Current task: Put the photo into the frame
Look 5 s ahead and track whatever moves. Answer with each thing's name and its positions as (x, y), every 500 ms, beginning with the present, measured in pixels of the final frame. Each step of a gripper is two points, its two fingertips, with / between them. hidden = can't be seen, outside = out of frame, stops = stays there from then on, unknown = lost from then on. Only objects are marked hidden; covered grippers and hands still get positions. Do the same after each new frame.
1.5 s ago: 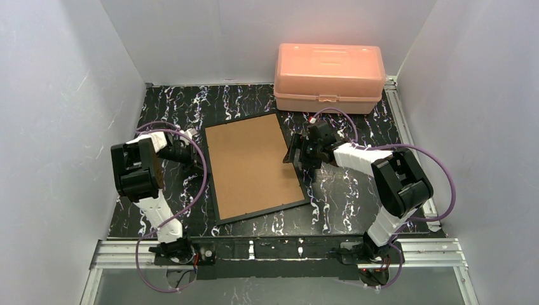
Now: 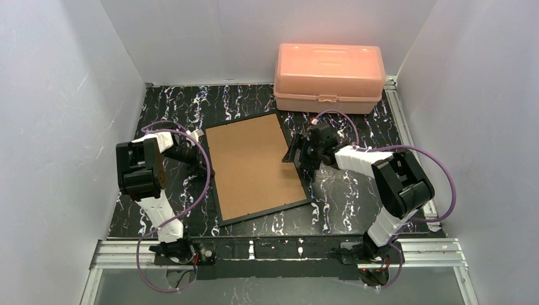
black picture frame with cat photo: (252, 164) (252, 164) (252, 164) (250, 164) (247, 163) (246, 159) stops
left gripper: (205, 177)/(215, 174) (209, 177)/(218, 174) (208, 177)/(217, 173) (200, 179)/(208, 175) (194, 180)/(202, 176) (190, 173)/(199, 169) (194, 179)/(203, 175) (193, 184)/(203, 180) stops
right gripper: (282, 161)/(299, 170) (282, 161)/(299, 170) (282, 161)/(299, 170) (281, 162)/(297, 171) (277, 163)/(294, 173) (274, 163)/(291, 173) stops

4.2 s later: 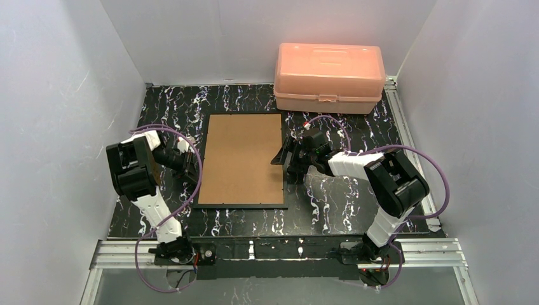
left gripper: (190, 185)/(200, 181) (190, 185)/(200, 181) (193, 185)/(202, 181) (196, 186)/(205, 182) (198, 187)/(208, 183) (188, 169)/(200, 165) (171, 151)/(186, 148) (161, 144)/(176, 140) (159, 138)/(175, 131) (166, 163)/(183, 154) (174, 196)/(193, 184)
right gripper: (270, 163)/(287, 173) (270, 163)/(287, 173) (270, 163)/(287, 173) (271, 163)/(287, 173) (271, 163)/(287, 173) (273, 169)/(290, 176) (257, 187)/(273, 196) (238, 201)/(252, 213) (233, 206)/(245, 215) (230, 191)/(245, 203) (229, 171)/(245, 188)

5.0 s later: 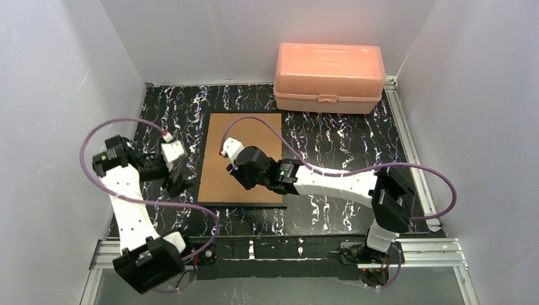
left gripper: (174, 196)/(193, 184) (194, 201)/(197, 169) (196, 203)/(207, 174) (195, 189)/(205, 169) (194, 174)/(204, 164) (200, 175)/(209, 170) (200, 175)/(208, 171) (200, 175)/(208, 171) (191, 156)/(201, 154) (197, 164)/(206, 161) (199, 168)/(208, 165)
right gripper: (229, 171)/(245, 188) (278, 169)/(289, 172) (278, 172)/(288, 174) (282, 174)/(292, 176) (286, 176)/(296, 179) (290, 175)/(299, 179) (283, 173)/(295, 175) (280, 175)/(295, 179) (276, 174)/(292, 179) (279, 178)/(292, 179) (261, 179)/(272, 201)

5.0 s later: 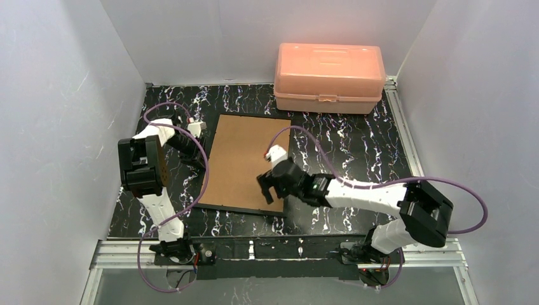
black picture frame with cat photo: (248, 161) (249, 162) (249, 161) (249, 159) (251, 159) (253, 159) (255, 158) (255, 154) (258, 151) (261, 143) (262, 124)
left gripper: (199, 169)/(208, 165) (201, 172)/(211, 168) (200, 169)/(209, 165) (198, 167)/(207, 162) (195, 161)/(205, 157) (192, 155)/(203, 151) (189, 149)/(201, 144) (170, 153)/(188, 142) (159, 148)/(180, 133) (160, 147)/(183, 129) (168, 158)/(192, 139)
right gripper: (259, 179)/(270, 203) (242, 198)/(234, 215) (238, 197)/(228, 215) (235, 196)/(223, 216) (236, 196)/(224, 215) (238, 195)/(226, 215) (240, 194)/(229, 215) (240, 183)/(231, 205) (245, 171)/(236, 191) (248, 151)/(238, 169) (245, 117)/(238, 131)

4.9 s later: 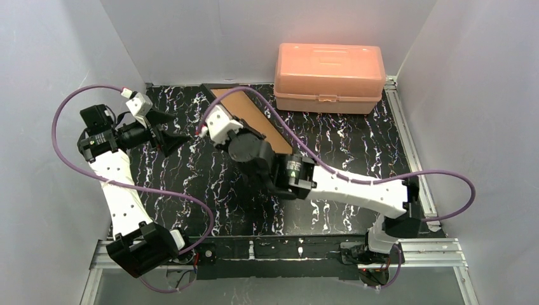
black picture frame with cat photo: (258, 131) (273, 102) (270, 87) (268, 135) (269, 157) (271, 161) (272, 164) stops
left gripper: (167, 156)/(190, 136) (171, 162)/(195, 145) (175, 168)/(200, 152) (176, 170)/(200, 154) (175, 169)/(197, 154) (175, 168)/(196, 155) (175, 168)/(195, 157) (175, 168)/(195, 159) (185, 165)/(201, 157) (195, 163)/(208, 154) (196, 163)/(209, 154)
right gripper: (238, 129)/(229, 145) (263, 84)/(264, 93) (270, 67)/(281, 69) (284, 101)/(297, 107) (300, 127)/(314, 135) (311, 140)/(324, 148) (318, 147)/(331, 155) (325, 153)/(338, 159) (342, 156)/(355, 163) (354, 157)/(375, 167) (355, 154)/(387, 168)

